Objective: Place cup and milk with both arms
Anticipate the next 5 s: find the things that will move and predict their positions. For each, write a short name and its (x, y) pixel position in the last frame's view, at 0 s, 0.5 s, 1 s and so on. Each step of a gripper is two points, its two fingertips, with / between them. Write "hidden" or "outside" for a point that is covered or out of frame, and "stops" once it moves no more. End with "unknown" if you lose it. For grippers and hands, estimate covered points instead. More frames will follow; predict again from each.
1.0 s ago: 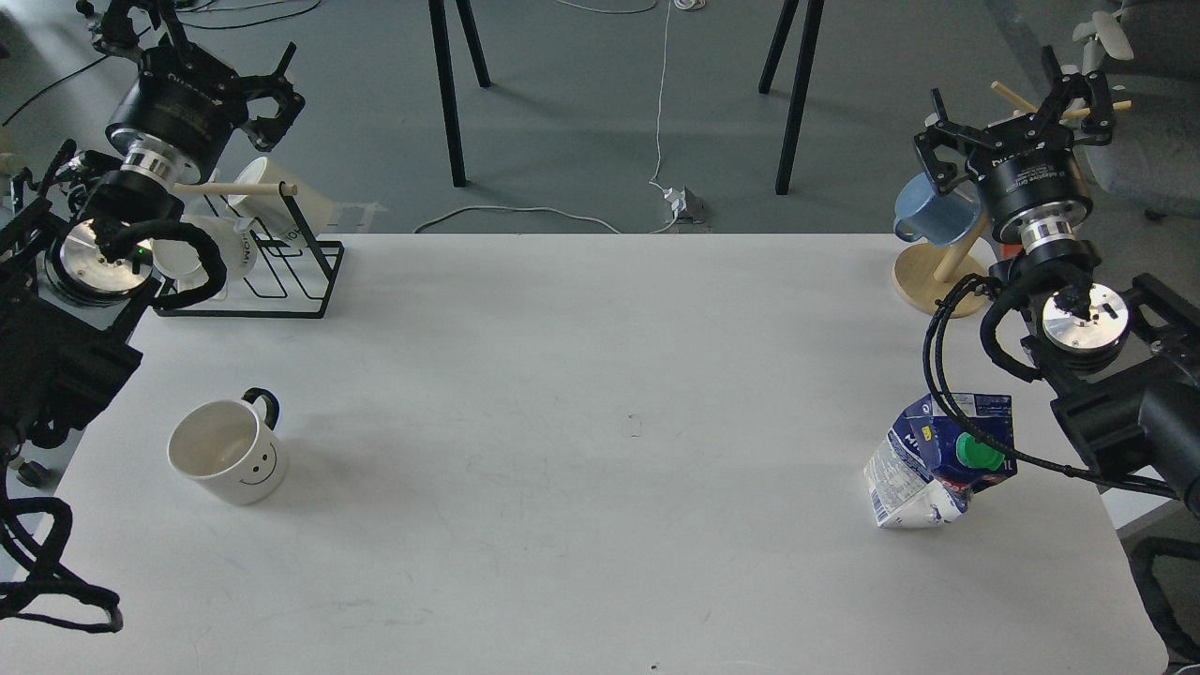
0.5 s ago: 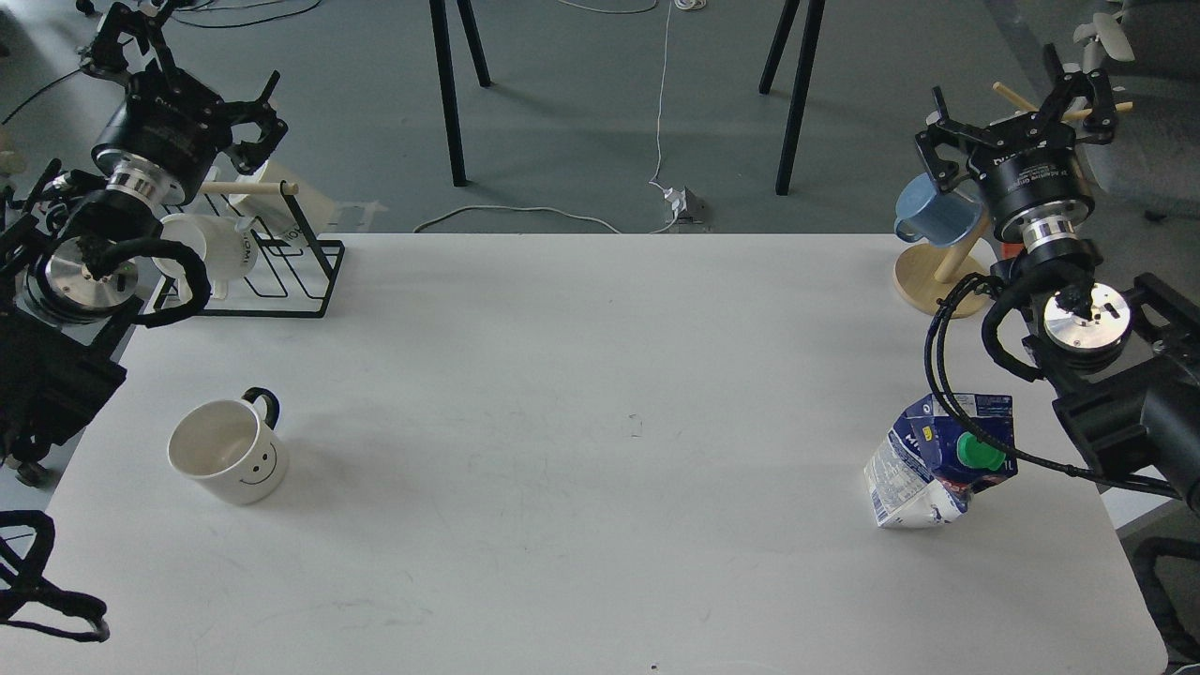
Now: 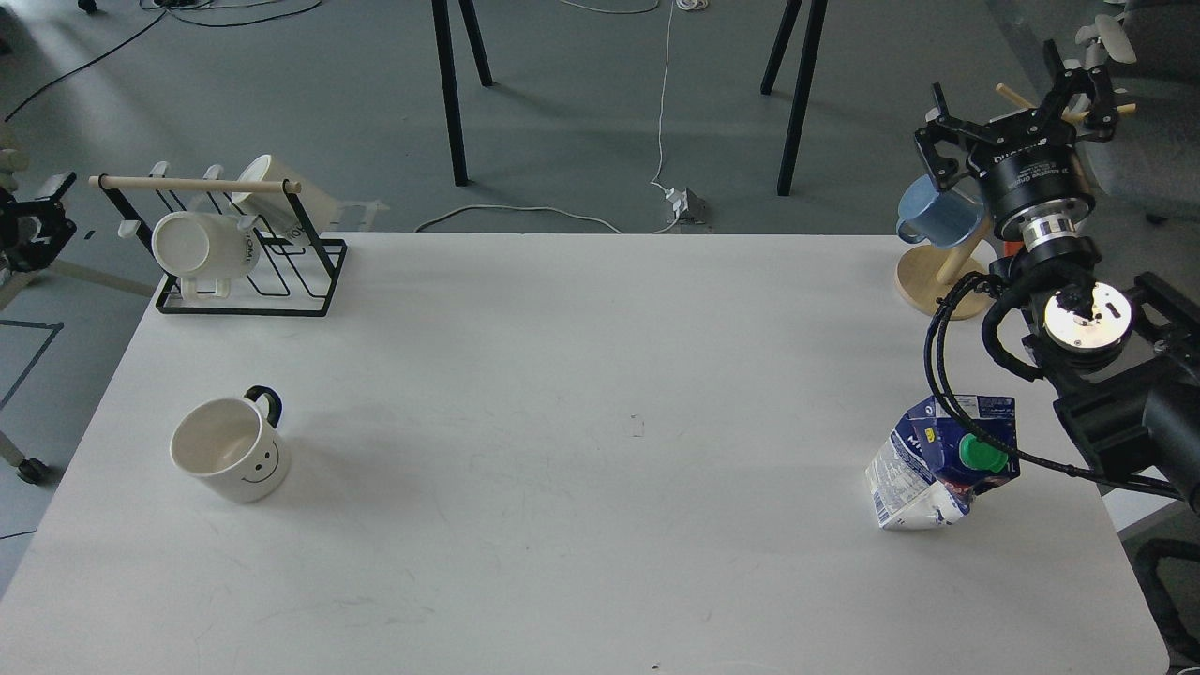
white smiley mug with black handle: (229, 448) (229, 448) (229, 449) (230, 450) (232, 459) (379, 400) (562, 441) (599, 456) (618, 459) stops
robot's left gripper: outside/(40, 185) (39, 192)/(23, 236) (187, 396)/(142, 403) (177, 431)/(140, 423) (180, 441)/(180, 441) (335, 371)/(334, 371) (535, 400)/(532, 397) (609, 424)/(591, 405) (617, 322)/(558, 301) outside/(447, 81) outside/(279, 66)
robot's right gripper: (1036, 50)/(934, 87) (1034, 51)/(932, 90) (1039, 49)/(937, 89) (1042, 44)/(940, 86) (1044, 41)/(941, 83) (1067, 2)/(958, 47) outside outside outside (1195, 75)/(1071, 124) outside/(1094, 435)

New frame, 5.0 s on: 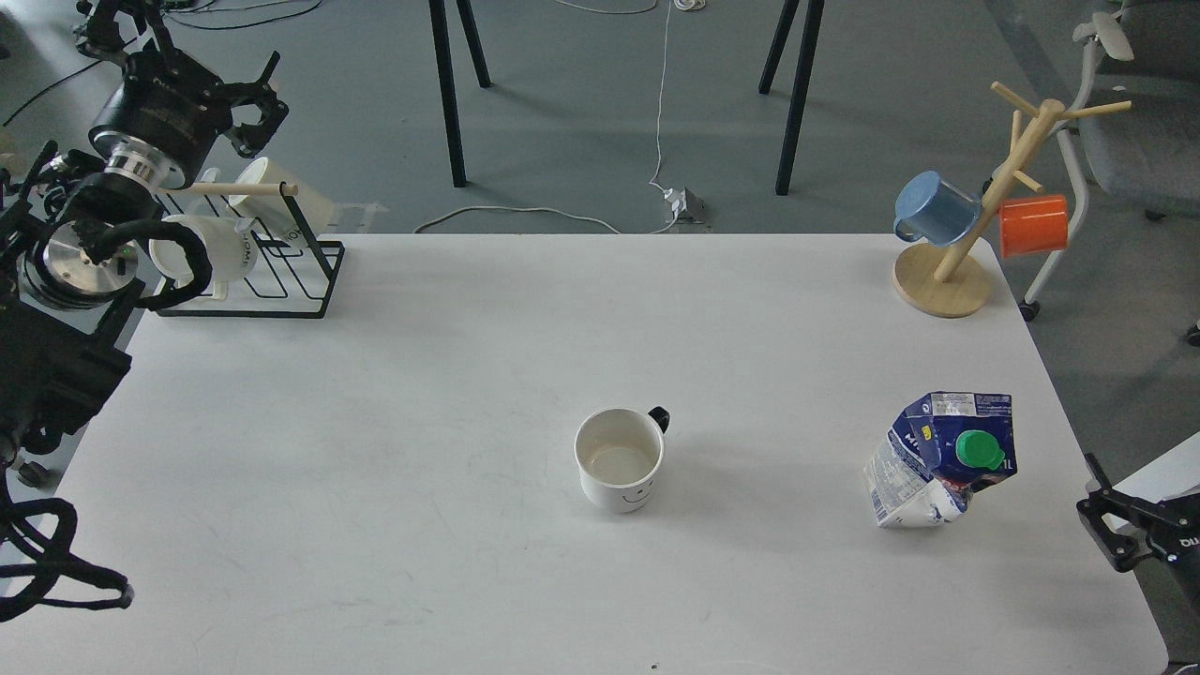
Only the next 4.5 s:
blue and white milk carton with green cap: (939, 461) (939, 461) (939, 461) (939, 461) (932, 459) (810, 413) (757, 425) (707, 437) stops
robot's left gripper: outside/(280, 67) outside/(271, 66) outside/(266, 66) outside/(258, 68) outside/(254, 71) (149, 3)/(239, 77) (161, 12)/(247, 87) (160, 12)/(245, 87) (154, 9)/(240, 84) (180, 8)/(267, 81)
robot's right gripper: outside/(1092, 443) (1051, 520)/(961, 546) (986, 521)/(904, 540) (978, 452)/(911, 467) (944, 454)/(919, 461) (816, 411)/(791, 418) (721, 446)/(697, 457) (749, 450)/(674, 482) (813, 512)/(738, 550) (1130, 270)/(1021, 318)

